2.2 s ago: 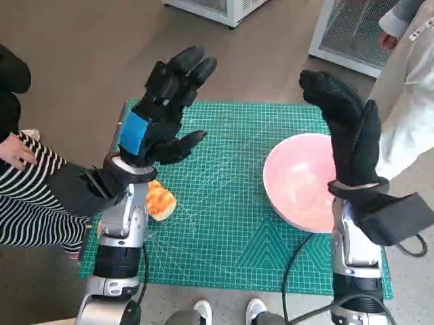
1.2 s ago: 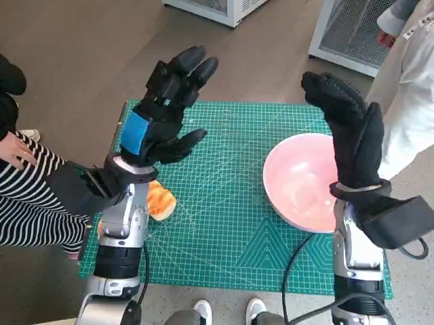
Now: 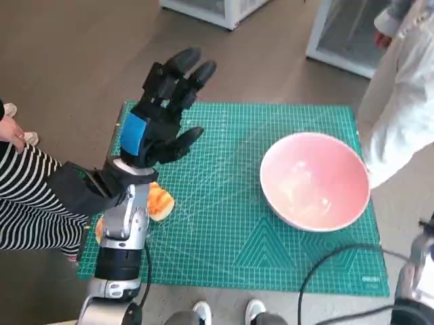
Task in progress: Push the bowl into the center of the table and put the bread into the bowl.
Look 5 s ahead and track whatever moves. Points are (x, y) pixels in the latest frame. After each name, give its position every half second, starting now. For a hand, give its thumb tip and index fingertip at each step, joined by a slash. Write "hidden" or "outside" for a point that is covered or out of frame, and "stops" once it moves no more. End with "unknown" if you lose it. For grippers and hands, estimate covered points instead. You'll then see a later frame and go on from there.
pink bowl: (319, 183) (319, 183) (316, 181) (302, 174) (285, 170) (267, 171) (258, 169) stops
left robot hand: (202, 129)/(214, 64) (201, 129)/(215, 64) (197, 129)/(214, 66) (186, 132)/(204, 69) (179, 136)/(194, 72) (178, 136)/(189, 75) (178, 138)/(189, 77) (176, 139)/(187, 77) (167, 136)/(176, 71) (154, 136)/(164, 67) (140, 151)/(164, 87)
right robot hand: outside outside (410, 154)/(369, 143) (386, 140)/(345, 132) (367, 128)/(326, 123) (347, 123)/(306, 120) (337, 113)/(297, 113) (355, 102)/(309, 99) (388, 97)/(330, 82) (402, 105)/(333, 75) (396, 116)/(321, 78)
human hand on the left: (22, 133)/(24, 144) (24, 132)/(26, 142) (26, 130)/(29, 139) (28, 127)/(32, 136) (28, 123)/(32, 133) (26, 123)/(28, 137) (28, 126)/(31, 139) (30, 128)/(35, 142) (31, 130)/(36, 143) (26, 125)/(29, 138) (18, 116)/(21, 130)
human hand on the right: (391, 41)/(382, 48) (393, 41)/(385, 48) (395, 41)/(387, 48) (393, 42)/(385, 49) (393, 41)/(385, 48) (393, 42)/(385, 49) (395, 42)/(386, 48) (397, 43)/(389, 50) (397, 44)/(389, 50) (396, 45)/(388, 52) (397, 48)/(389, 55)

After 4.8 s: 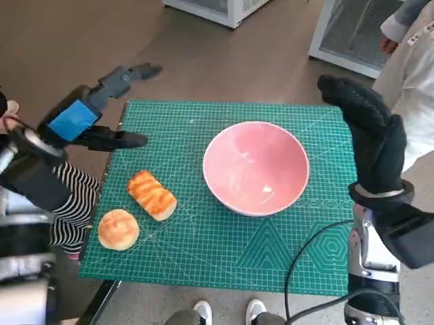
oblong striped bread: (151, 195) (151, 195) (151, 195) (151, 195) (151, 195) (151, 195) (151, 193) (148, 187) (157, 148) (197, 122) (243, 133)
left robot hand: (146, 141)/(161, 68) (131, 167)/(168, 114) (133, 187)/(175, 143) (134, 197)/(178, 162) (134, 202)/(179, 174) (134, 206)/(178, 183) (135, 204)/(175, 186) (132, 196)/(170, 184) (140, 159)/(183, 140) (182, 138)/(226, 114) (225, 149)/(272, 129)
right robot hand: (396, 116)/(321, 79) (395, 114)/(321, 78) (391, 115)/(319, 80) (389, 116)/(317, 82) (389, 118)/(317, 84) (389, 119)/(318, 86) (390, 119)/(318, 86) (390, 119)/(319, 86) (389, 121)/(317, 88) (392, 126)/(320, 91) (397, 134)/(324, 98)
human hand on the left: (18, 116)/(20, 131) (18, 115)/(22, 129) (20, 122)/(26, 134) (24, 124)/(30, 136) (28, 124)/(34, 136) (31, 123)/(36, 135) (28, 124)/(32, 134) (24, 119)/(27, 130) (24, 115)/(27, 127) (27, 118)/(32, 130) (25, 121)/(29, 130)
human hand on the right: (396, 47)/(388, 53) (398, 50)/(390, 57) (399, 54)/(391, 60) (401, 56)/(392, 62) (403, 57)/(394, 64) (405, 58)/(396, 65) (405, 58)/(396, 65) (405, 59)/(395, 66) stops

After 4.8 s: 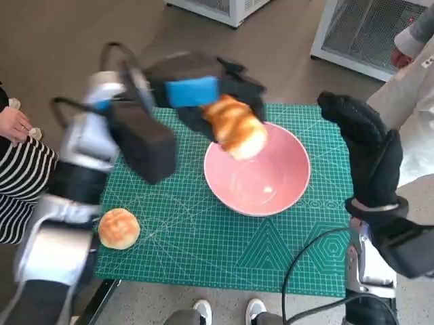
oblong striped bread: (233, 125) (257, 146) (248, 174) (249, 175) stops
round bread bun: (118, 230) (118, 230) (118, 230) (118, 230) (118, 230) (118, 230) (118, 230) (118, 230) (118, 230) (120, 228) (126, 214)
left robot hand: (216, 141)/(264, 119) (240, 160)/(283, 143) (233, 169)/(286, 143) (185, 171)/(239, 136) (137, 174)/(193, 128) (97, 180)/(154, 128) (91, 206)/(148, 158) (86, 232)/(143, 187) (90, 240)/(143, 202) (99, 239)/(148, 211) (105, 224)/(154, 202)
right robot hand: (394, 131)/(321, 96) (402, 139)/(329, 102) (409, 144)/(336, 104) (406, 142)/(333, 104) (403, 141)/(330, 104) (400, 140)/(328, 104) (401, 139)/(328, 104) (401, 138)/(327, 104) (403, 138)/(329, 104) (408, 137)/(332, 103) (409, 137)/(333, 102)
human hand on the left: (26, 119)/(31, 129) (22, 123)/(26, 132) (23, 123)/(28, 133) (22, 116)/(27, 129) (21, 110)/(25, 125) (21, 106)/(25, 124) (23, 116)/(30, 134) (25, 126)/(34, 144) (25, 131)/(35, 149) (27, 130)/(33, 146) (27, 124)/(30, 140)
human hand on the right: (409, 60)/(399, 68) (406, 59)/(397, 66) (410, 60)/(400, 67) (413, 61)/(403, 68) (416, 61)/(406, 68) (418, 62)/(408, 69) (416, 63)/(406, 70) (414, 64)/(404, 71) (412, 64)/(403, 71) (414, 66)/(405, 72) (416, 66)/(407, 73)

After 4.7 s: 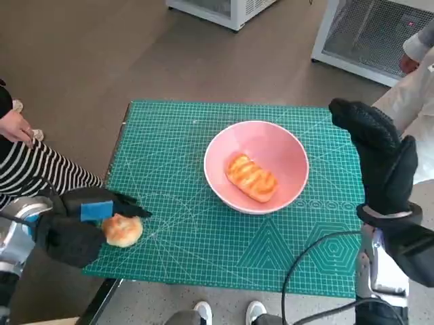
round bread bun: (121, 227) (130, 206) (138, 184) (146, 162) (231, 124) (269, 136) (269, 148) (259, 151) (254, 152) stops
left robot hand: (101, 238)/(151, 215) (108, 215)/(157, 194) (115, 192)/(163, 174) (122, 169)/(170, 154) (207, 135)/(257, 123) (248, 144)/(295, 138) (251, 156)/(296, 148) (251, 157)/(304, 136) (247, 152)/(296, 104) (232, 139)/(259, 52) (204, 134)/(220, 53)
right robot hand: (410, 137)/(333, 102) (408, 137)/(332, 102) (407, 136)/(332, 103) (406, 136)/(331, 103) (401, 137)/(328, 103) (409, 144)/(334, 107) (416, 146)/(340, 107) (417, 145)/(340, 106) (418, 139)/(340, 100) (420, 126)/(338, 87) (415, 108)/(332, 72)
human hand on the left: (29, 128)/(33, 144) (26, 121)/(28, 138) (22, 114)/(24, 132) (19, 107)/(20, 125) (26, 131)/(31, 144) (22, 132)/(28, 146) (25, 131)/(29, 145) (25, 131)/(29, 144) (24, 131)/(28, 144) (25, 130)/(30, 144) (28, 128)/(32, 142)
human hand on the right: (416, 66)/(407, 73) (416, 66)/(406, 73) (415, 66)/(406, 73) (415, 66)/(406, 72) (410, 62)/(401, 68) (411, 58)/(401, 65) (414, 60)/(404, 66) (415, 59)/(405, 66) (416, 59)/(406, 66) (417, 60)/(408, 67) (421, 62)/(412, 69)

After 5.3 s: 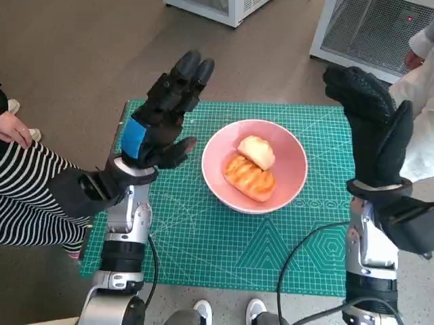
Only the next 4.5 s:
left robot hand: (195, 140)/(211, 62) (193, 144)/(205, 67) (200, 142)/(211, 60) (205, 140)/(216, 53) (205, 138)/(217, 51) (206, 138)/(218, 52) (206, 138)/(219, 53) (207, 138)/(220, 54) stops
right robot hand: (407, 102)/(328, 71) (395, 104)/(323, 72) (395, 109)/(323, 74) (394, 113)/(323, 76) (391, 116)/(322, 79) (392, 115)/(324, 78) (393, 114)/(325, 77) (393, 113)/(325, 76) (390, 113)/(323, 78) (389, 113)/(322, 79)
human hand on the left: (26, 129)/(31, 143) (27, 127)/(32, 142) (28, 126)/(33, 138) (28, 125)/(33, 136) (26, 130)/(30, 140) (26, 134)/(30, 145) (26, 138)/(29, 149) (26, 141)/(28, 153) (25, 140)/(25, 153) (24, 140)/(24, 154)

